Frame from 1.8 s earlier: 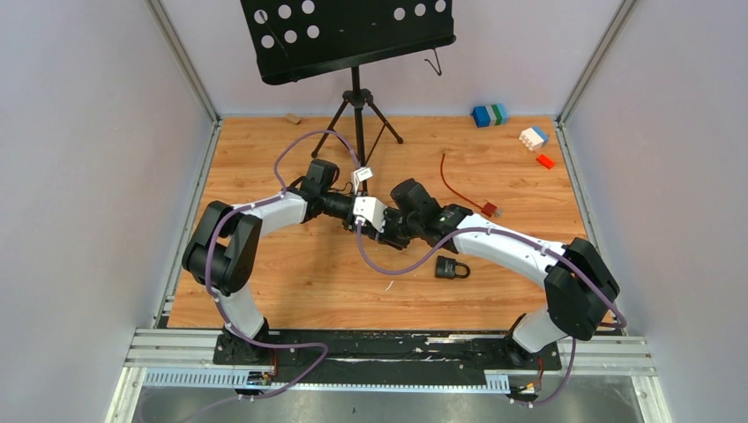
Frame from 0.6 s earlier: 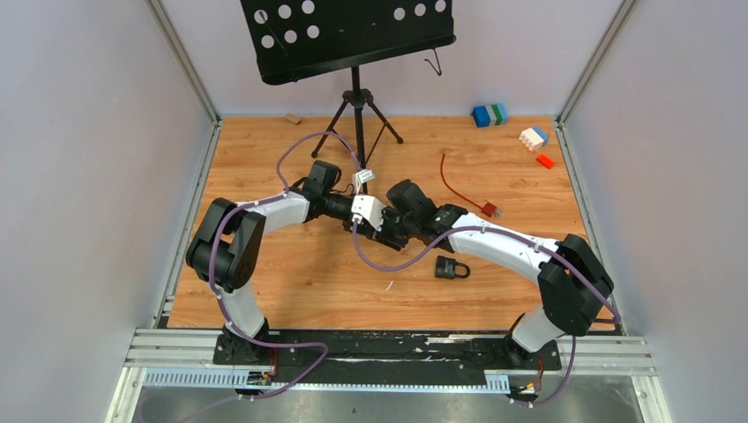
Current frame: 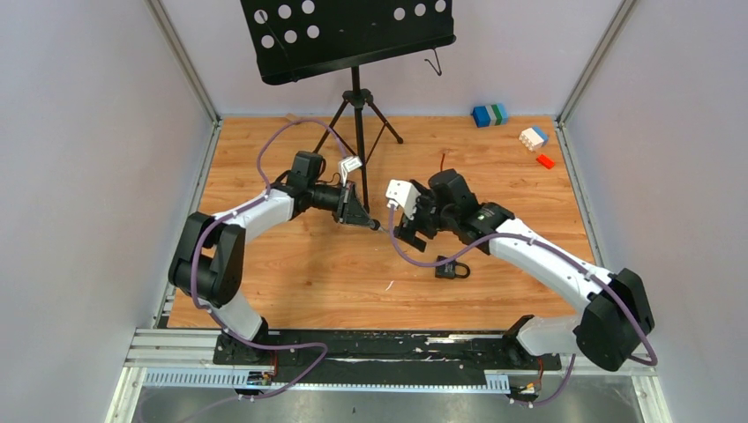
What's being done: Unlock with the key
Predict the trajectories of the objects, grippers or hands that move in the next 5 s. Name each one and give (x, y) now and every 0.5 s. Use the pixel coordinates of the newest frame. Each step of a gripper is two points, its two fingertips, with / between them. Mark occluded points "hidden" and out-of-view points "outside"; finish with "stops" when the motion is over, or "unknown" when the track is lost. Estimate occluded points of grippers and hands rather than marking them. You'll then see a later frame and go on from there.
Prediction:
robot's left gripper: (375, 225)/(375, 225) (376, 223)/(376, 223) (380, 228)/(380, 228) (381, 234)/(381, 234) (383, 235)/(383, 236) (383, 236)/(384, 240) (384, 233)/(384, 240) (384, 234)/(384, 238) (384, 236)/(384, 236) (381, 237)/(381, 237) (373, 225)/(373, 225)
robot's right gripper: (401, 238)/(411, 208) (394, 243)/(399, 219) (388, 236)/(388, 232) (390, 242)/(390, 241) (391, 243)/(391, 242) (389, 240)/(389, 239) (388, 240)/(388, 238) (388, 242)/(388, 241) (388, 243)/(389, 241) (393, 253)/(396, 224) (440, 263)/(448, 233)

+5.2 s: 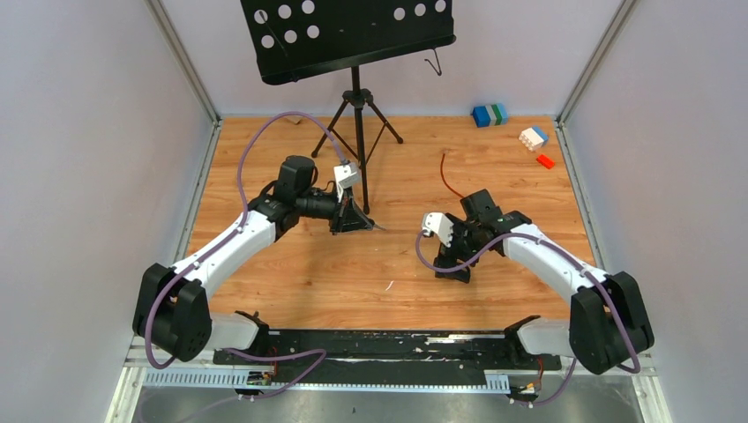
black padlock: (451, 268) (451, 268) (448, 259) (443, 243) (438, 233) (431, 237) (435, 232) (442, 226) (437, 234) (425, 247) (417, 253)
key with black head: (374, 226) (374, 226) (374, 226) (376, 225) (382, 224) (386, 233) (396, 230) (409, 225) (408, 231) (397, 245) (393, 252)
robot's left gripper: (372, 226)/(372, 226) (373, 227)/(373, 227) (372, 227)/(372, 227) (372, 227)/(372, 227) (378, 224)/(378, 224) (383, 234)/(383, 234) (388, 230)/(388, 230) (410, 220)/(410, 220) (408, 231)/(408, 231) (390, 252)/(390, 252) (390, 252)/(390, 252)
robot's right gripper: (448, 277)/(455, 245) (447, 281)/(452, 250) (445, 274)/(447, 257) (427, 231)/(431, 209) (432, 244)/(433, 219) (425, 248)/(423, 224) (430, 242)/(429, 219) (441, 232)/(444, 210) (431, 245)/(431, 222) (419, 259)/(416, 236) (415, 266)/(410, 244)

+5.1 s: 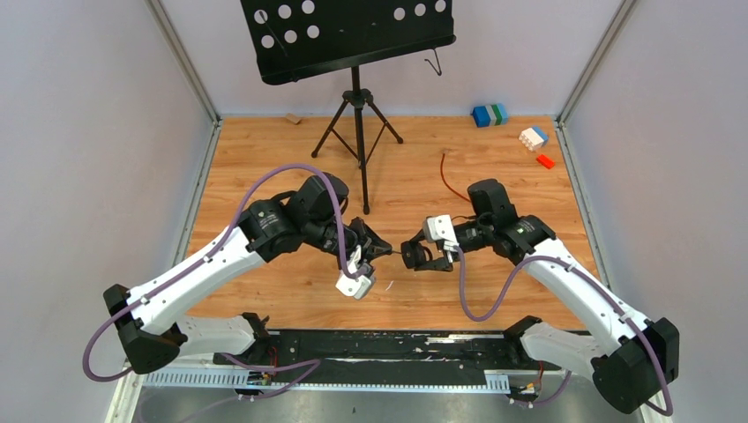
black padlock: (416, 254) (414, 255) (413, 256) (413, 257) (412, 259) (410, 262) (408, 263) (409, 265) (409, 259) (409, 250) (410, 239)
key with black head: (393, 251) (394, 253) (394, 254) (394, 254) (394, 256) (392, 258) (391, 260) (392, 261) (392, 256) (392, 248) (393, 236)
robot's left gripper: (390, 252)/(390, 252) (390, 256)/(390, 256) (391, 253)/(391, 253) (393, 254)/(393, 254) (393, 256)/(393, 256) (390, 259)/(390, 259) (393, 261)/(393, 261) (396, 265)/(396, 265) (397, 250)/(379, 273) (362, 206)/(362, 245) (361, 194)/(374, 212)
robot's right gripper: (414, 267)/(408, 245) (411, 268)/(404, 246) (410, 269)/(404, 247) (411, 270)/(404, 248) (410, 272)/(403, 250) (408, 273)/(401, 253) (406, 276)/(398, 256) (406, 278)/(399, 258) (406, 270)/(400, 249) (407, 263)/(402, 242) (407, 247)/(407, 226)

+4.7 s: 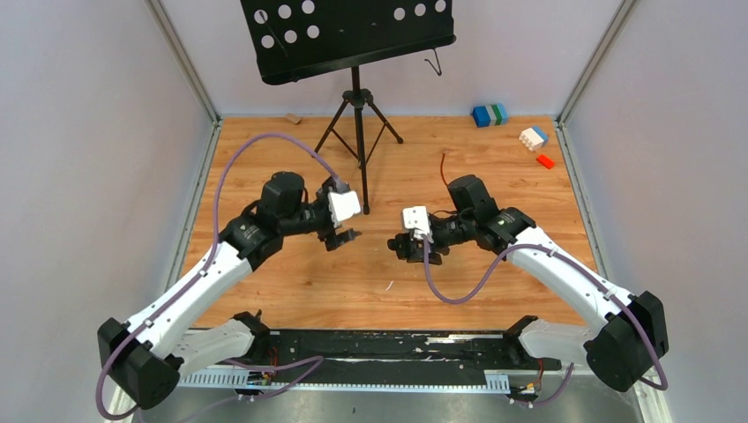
black padlock: (409, 247) (410, 235) (410, 235) (410, 235) (412, 235) (413, 235) (413, 239) (410, 235) (413, 228) stops
key with black head: (393, 244) (394, 230) (394, 230) (394, 230) (395, 229) (396, 230) (397, 235) (395, 234) hidden hidden hidden
robot's left gripper: (351, 199)/(361, 232) (373, 202)/(383, 211) (393, 215)/(400, 218) (393, 219)/(401, 221) (395, 223)/(401, 224) (398, 226)/(400, 227) (401, 232)/(401, 232) (392, 220)/(402, 243) (400, 218)/(414, 225) (415, 224)/(420, 225) (414, 223)/(419, 223)
robot's right gripper: (407, 259)/(404, 238) (407, 246)/(408, 225) (407, 246)/(408, 225) (408, 246)/(409, 225) (408, 244)/(410, 224) (409, 244)/(410, 224) (410, 247)/(411, 227) (408, 246)/(410, 226) (409, 237)/(413, 217) (410, 235)/(415, 215) (417, 237)/(423, 204)

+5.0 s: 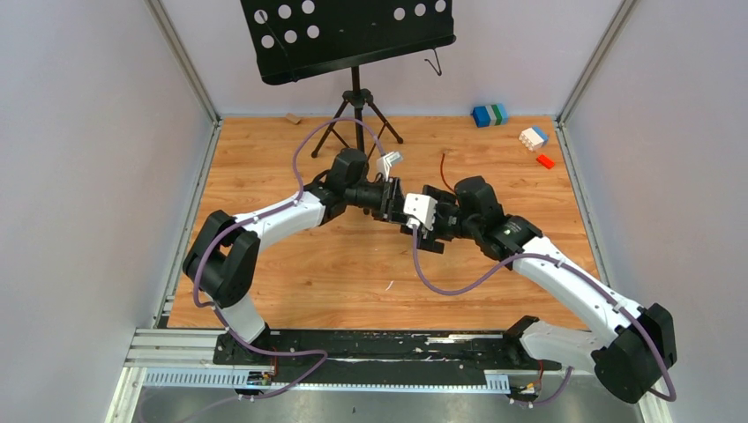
robot's left gripper: (414, 223)/(419, 223) (415, 222)/(419, 222) (416, 220)/(419, 220) (415, 223)/(419, 223) (412, 224)/(415, 225) (405, 232)/(409, 234) (400, 247)/(404, 248) (410, 232)/(414, 233) (411, 225)/(423, 226) (385, 222)/(406, 231) (343, 190)/(366, 211)
robot's right gripper: (416, 237)/(422, 204) (425, 240)/(432, 209) (427, 233)/(435, 203) (430, 225)/(440, 197) (433, 223)/(445, 194) (446, 232)/(458, 202) (449, 235)/(461, 205) (450, 237)/(462, 207) (453, 238)/(466, 208) (453, 238)/(466, 208) (446, 226)/(467, 194)

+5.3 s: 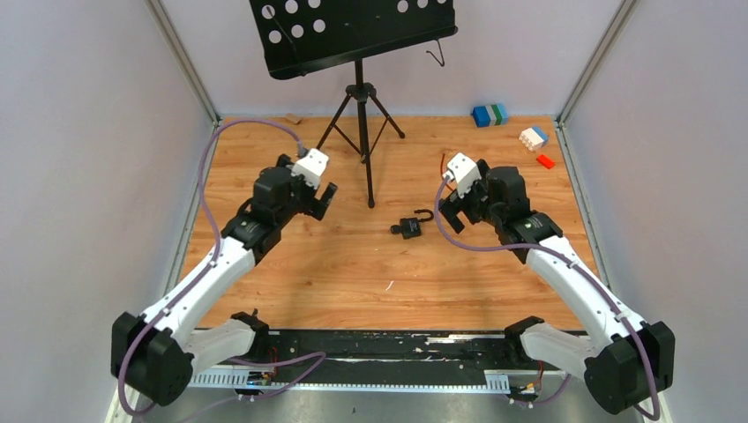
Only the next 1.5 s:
robot's left gripper: (297, 175)/(327, 193) (258, 167)/(293, 174) (250, 171)/(287, 179) (250, 178)/(286, 185)
robot's right gripper: (446, 211)/(473, 185) (453, 196)/(486, 180) (463, 193)/(500, 178) (469, 194)/(507, 178)

